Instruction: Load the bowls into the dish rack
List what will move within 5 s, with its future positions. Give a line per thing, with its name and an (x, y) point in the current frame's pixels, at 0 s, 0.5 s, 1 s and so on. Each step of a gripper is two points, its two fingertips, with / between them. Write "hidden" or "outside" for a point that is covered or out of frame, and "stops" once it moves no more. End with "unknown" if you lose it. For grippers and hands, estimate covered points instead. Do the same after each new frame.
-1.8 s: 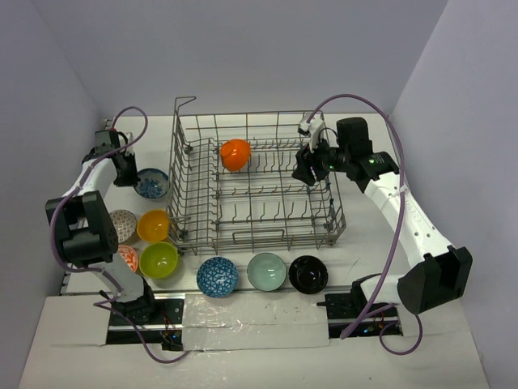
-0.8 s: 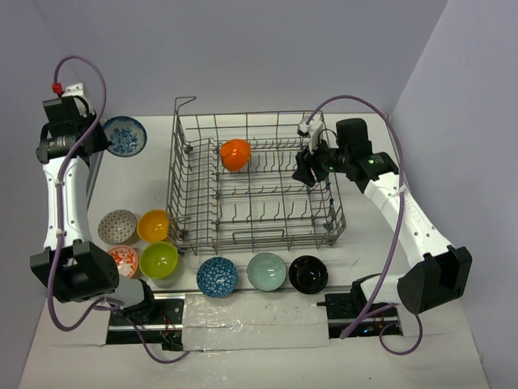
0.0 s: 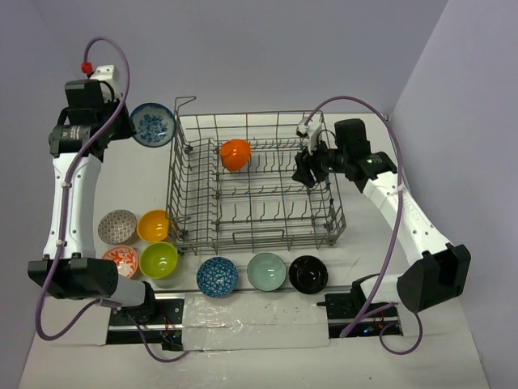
blue and white floral bowl: (152, 125) (208, 137) (229, 160) (235, 165) (240, 168) (243, 170) (247, 170) (247, 172) stops
robot's left gripper: (132, 126)/(133, 126) (189, 131)/(190, 131) (213, 152)/(214, 152) (221, 153)/(221, 153) (229, 159)/(230, 160) (233, 159)/(233, 159) (236, 159)/(237, 159) (236, 159)/(237, 160) (236, 161)/(237, 162) (239, 164)/(240, 165) (240, 163)/(241, 163)
robot's right gripper: (292, 178)/(302, 166) (294, 177)/(304, 165) (295, 178)/(305, 166) (280, 183)/(284, 165) (258, 185)/(260, 168) (251, 193)/(252, 177) (249, 192)/(250, 183) (247, 192)/(247, 189) (245, 194)/(245, 191) stops

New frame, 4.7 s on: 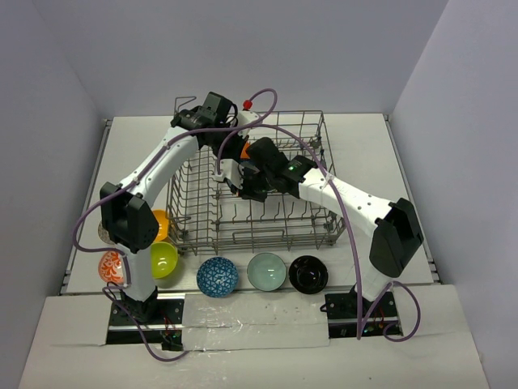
blue and white floral bowl: (248, 175) (248, 175) (249, 175) (249, 174) (249, 173) (248, 172) (246, 152) (252, 147) (256, 142) (262, 138) (262, 135)
robot's left gripper: (239, 164)/(240, 165) (242, 163)/(242, 163) (243, 162)/(246, 164) (244, 160)/(249, 165) (249, 150)/(257, 157) (213, 127)/(224, 131) (151, 132)/(166, 134) (119, 152)/(138, 151) (119, 159)/(137, 157) (118, 159)/(136, 157) (117, 163)/(135, 160)
robot's right gripper: (243, 197)/(243, 194) (244, 196)/(245, 193) (244, 196)/(245, 194) (245, 196)/(245, 194) (243, 193)/(244, 191) (244, 191)/(244, 189) (242, 163)/(242, 162) (245, 146)/(246, 146) (253, 144)/(253, 144) (267, 134)/(267, 134) (267, 129)/(268, 129)

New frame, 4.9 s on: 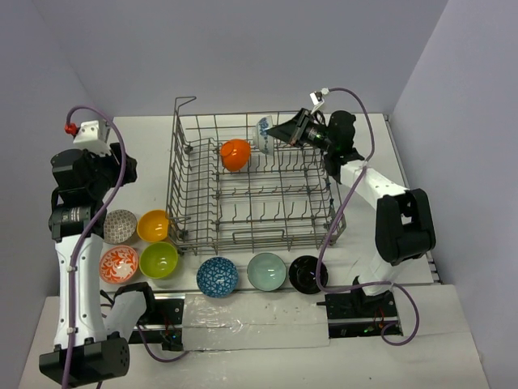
blue and white floral bowl: (263, 135) (260, 138) (260, 139) (261, 139) (261, 139) (261, 138) (261, 138) (263, 138) (266, 140) (268, 144) (270, 148)
robot's right gripper: (268, 130)/(268, 130) (266, 131)/(266, 132) (264, 134)/(264, 134) (269, 133)/(269, 133) (268, 133)/(268, 133) (266, 134)/(266, 134) (267, 134)/(267, 134) (271, 135)/(271, 135) (274, 136)/(274, 136) (278, 144)/(278, 144) (279, 144)/(279, 145)

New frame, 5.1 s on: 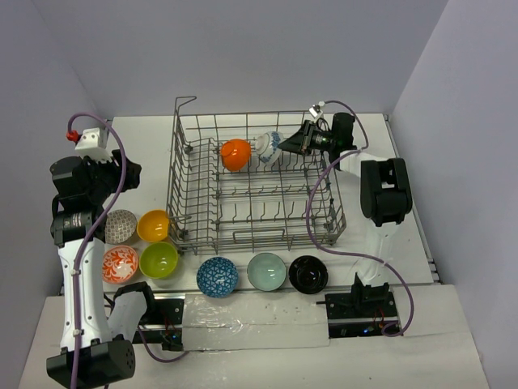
robot's left gripper: (122, 168)/(139, 166) (122, 168)/(140, 166) (122, 168)/(140, 166) (122, 168)/(140, 166) (118, 168)/(137, 166) (116, 176)/(132, 174) (103, 196)/(120, 192) (83, 218)/(100, 213) (89, 233)/(104, 228) (94, 234)/(107, 230) (100, 234)/(109, 232)
robot's right gripper: (279, 145)/(280, 146) (282, 146)/(285, 148) (290, 142)/(294, 144) (298, 137)/(302, 140) (305, 118)/(309, 119) (293, 129)/(299, 124) (296, 149)/(303, 142) (297, 152)/(304, 145) (298, 154)/(305, 146) (300, 153)/(307, 146) (302, 153)/(310, 146)

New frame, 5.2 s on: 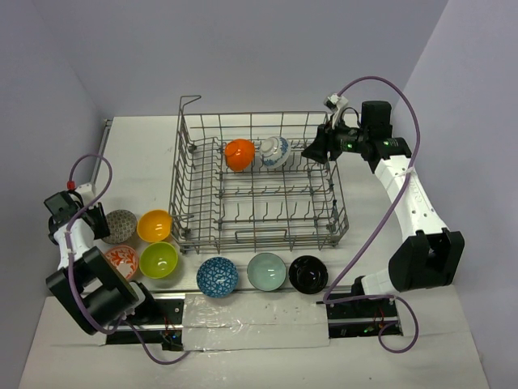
brown lattice-patterned bowl: (118, 227) (118, 227) (120, 223) (119, 218) (119, 215) (115, 208) (111, 201) (107, 177) (113, 154) (139, 132) (183, 125)
robot's left gripper: (100, 234)/(109, 232) (102, 234)/(108, 232) (104, 230)/(106, 229) (104, 224)/(105, 224) (105, 221)/(106, 220) (99, 213)/(100, 212) (95, 206)/(96, 205) (85, 186)/(87, 186) (91, 154)/(93, 153) (119, 129)/(120, 129) (164, 121)/(166, 121)
robot's right gripper: (302, 153)/(310, 146) (304, 153)/(312, 146) (305, 153)/(313, 146) (305, 153)/(313, 146) (304, 156)/(312, 149) (304, 158)/(312, 151) (304, 160)/(312, 153) (302, 164)/(310, 157) (298, 167)/(304, 160) (295, 171)/(302, 164) (294, 172)/(301, 164)

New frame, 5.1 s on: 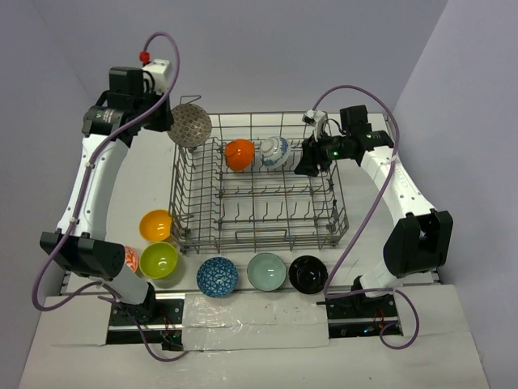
brown lattice-patterned bowl: (189, 125) (217, 142) (232, 158) (242, 167) (248, 168) (250, 170) (251, 171) (253, 173) stops
robot's left gripper: (172, 120)/(173, 120) (202, 135)/(204, 136) (219, 150)/(220, 151) (234, 163)/(236, 164) (239, 157)/(240, 158) (240, 159)/(241, 159) (241, 158)/(242, 159) (243, 164)/(245, 165) (243, 167)/(247, 171) (244, 159)/(254, 166) (213, 131)/(226, 138)
robot's right gripper: (294, 172)/(301, 164) (294, 172)/(301, 164) (278, 172)/(284, 157) (257, 187)/(259, 170) (253, 195)/(254, 179) (248, 191)/(249, 188) (248, 191)/(249, 188) (251, 194)/(251, 192) stops

